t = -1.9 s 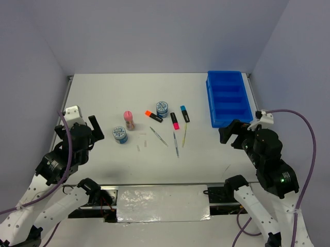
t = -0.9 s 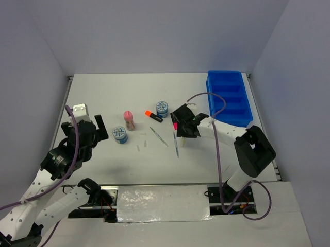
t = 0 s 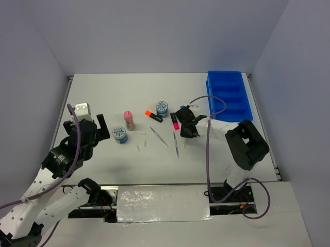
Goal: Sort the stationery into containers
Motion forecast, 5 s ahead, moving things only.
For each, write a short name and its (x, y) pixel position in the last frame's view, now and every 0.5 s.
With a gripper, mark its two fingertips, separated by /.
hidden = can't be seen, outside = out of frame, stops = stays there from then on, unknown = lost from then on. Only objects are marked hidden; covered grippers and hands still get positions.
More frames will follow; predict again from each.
yellow pen: (186, 136) (191, 135) (193, 139) (191, 139) (188, 140) (167, 157) (151, 156) (152, 153) (151, 153) (151, 152) (151, 150)
clear pen cap: (138, 148) (138, 148) (138, 148) hidden hidden (141, 125) (145, 130) stops
robot's left gripper: (84, 129)/(104, 125) (104, 136)/(122, 131) (128, 146)/(139, 143) (131, 148)/(140, 146) (136, 147)/(136, 147) (140, 127)/(140, 127) (145, 129)/(145, 129) stops
robot's right gripper: (186, 135)/(187, 135) (192, 132)/(192, 132) (192, 138)/(193, 138) (190, 139)/(191, 139) (189, 141)/(190, 140) (167, 158)/(168, 158) (150, 156)/(150, 156) (151, 153)/(152, 152) (150, 154)/(151, 154) (151, 153)/(151, 152) (151, 150)/(152, 150)

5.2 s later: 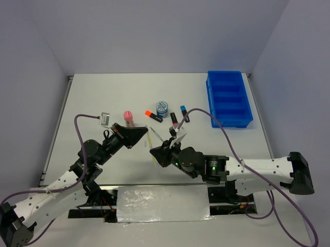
yellow pen: (152, 149) (150, 145) (150, 143) (150, 141) (148, 142) (148, 142) (147, 141) (146, 136) (142, 130) (143, 125) hidden
robot's left gripper: (147, 129)/(147, 129) (146, 129)/(146, 129) (148, 131)/(149, 132) (150, 133)/(150, 134) (147, 132)/(151, 141) (141, 117)/(149, 129) (150, 125)/(150, 126) (148, 121)/(148, 122) (142, 113)/(143, 113) (144, 110)/(144, 111) (147, 106)/(158, 113)
robot's right gripper: (151, 149)/(152, 148) (149, 145)/(150, 145) (149, 138)/(149, 138) (144, 140)/(149, 136) (142, 144)/(143, 143) (141, 144)/(142, 143) (140, 144)/(141, 143) (140, 136)/(141, 135) (137, 128)/(138, 127) (138, 125)/(139, 123) (139, 130)/(140, 128)

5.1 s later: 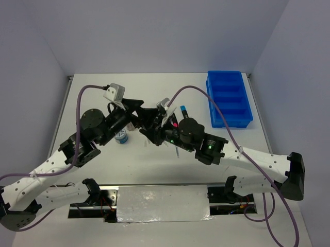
yellow pen: hidden (202, 108) (231, 105) (234, 111) (232, 114) (229, 118) stops
robot's left gripper: (144, 102)/(159, 109) (103, 98)/(122, 94) (104, 130)/(124, 132) (107, 131)/(126, 134) (108, 131)/(127, 135) (108, 131)/(127, 135) (97, 130)/(117, 128) (98, 130)/(118, 128) (101, 131)/(120, 130) (103, 130)/(122, 129) (116, 136)/(134, 135)
robot's right gripper: (141, 128)/(142, 127) (200, 105)/(201, 105) (235, 108)/(235, 109) (236, 112)/(236, 113) (234, 113)/(234, 115) (232, 106)/(233, 116) (206, 70)/(220, 80) (170, 136)/(181, 134) (170, 143)/(178, 141) (172, 142)/(174, 141) (180, 142)/(180, 142)

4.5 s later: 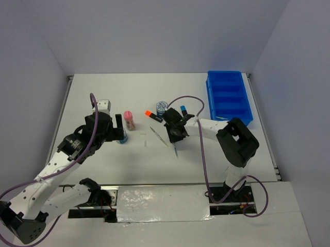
blue pen: (174, 145) (180, 141) (185, 139) (188, 143) (187, 144) (186, 145) (179, 149) (160, 154) (155, 153) (155, 151) (155, 150)
clear pen cap: (145, 144) hidden hidden (145, 144) (145, 144) hidden hidden (148, 124) (149, 126) (150, 128) (151, 129)
robot's left gripper: (103, 130)/(122, 129) (116, 136)/(134, 135) (137, 142)/(148, 142) (139, 144)/(149, 144) (141, 143)/(147, 144) (144, 142)/(146, 142) (147, 132)/(148, 132) (150, 124)/(150, 124) (149, 126)/(149, 126) (150, 127)/(151, 128) (150, 129)/(151, 129)
robot's right gripper: (172, 142)/(174, 141) (180, 142)/(180, 142) (186, 138)/(186, 138) (187, 139)/(187, 139) (186, 141)/(186, 141) (185, 142)/(185, 142) (177, 145)/(177, 145) (155, 153)/(156, 153) (154, 149)/(154, 149) stops

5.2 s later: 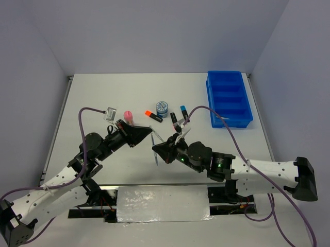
blue pen: (155, 150) (154, 147) (152, 142) (150, 140) (149, 142) (149, 142) (150, 142) (150, 135) (150, 128) (152, 127) (151, 123)
robot's left gripper: (150, 129)/(151, 129) (150, 128)/(151, 129) (149, 127)/(151, 128) (151, 130)/(152, 130) (151, 133)/(152, 134) (146, 121)/(152, 130) (150, 123)/(152, 126) (151, 120)/(151, 121) (149, 112)/(150, 113) (151, 111)/(152, 112) (159, 108)/(160, 109)
robot's right gripper: (153, 146)/(153, 146) (153, 143)/(153, 143) (151, 138)/(151, 138) (148, 136)/(148, 135) (143, 141)/(143, 140) (142, 142)/(143, 141) (143, 142)/(144, 141) (143, 134)/(144, 133) (143, 127)/(144, 126) (146, 127)/(147, 126) (144, 124)/(144, 123)

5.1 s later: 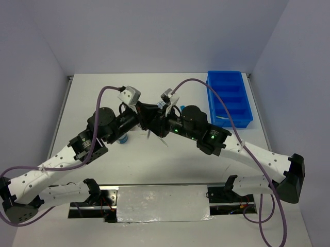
blue pen: (151, 122) (171, 114) (223, 106) (234, 109) (233, 114) hidden (227, 115) stops
grey-green pen: (159, 136) (159, 136) (159, 136) (159, 136) (159, 136) (159, 136) (159, 136) (159, 136) (159, 136) (167, 141) (181, 129)
clear pen cap: hidden (178, 102) hidden hidden hidden hidden (237, 115) stops
robot's left gripper: (159, 109)/(161, 110) (128, 104)/(149, 103) (112, 131)/(132, 133) (112, 133)/(131, 136) (112, 134)/(132, 136) (105, 132)/(125, 130) (89, 131)/(108, 126) (88, 134)/(108, 131) (89, 134)/(109, 131) (98, 134)/(117, 131) (123, 139)/(137, 130)
robot's right gripper: (144, 124)/(145, 123) (167, 112)/(168, 112) (235, 99)/(235, 100) (234, 109)/(234, 110) (231, 107)/(235, 116) (201, 86)/(214, 92) (155, 136)/(163, 130) (154, 139)/(160, 133) (157, 136)/(160, 134) (163, 137)/(163, 137) (180, 123)/(180, 123)

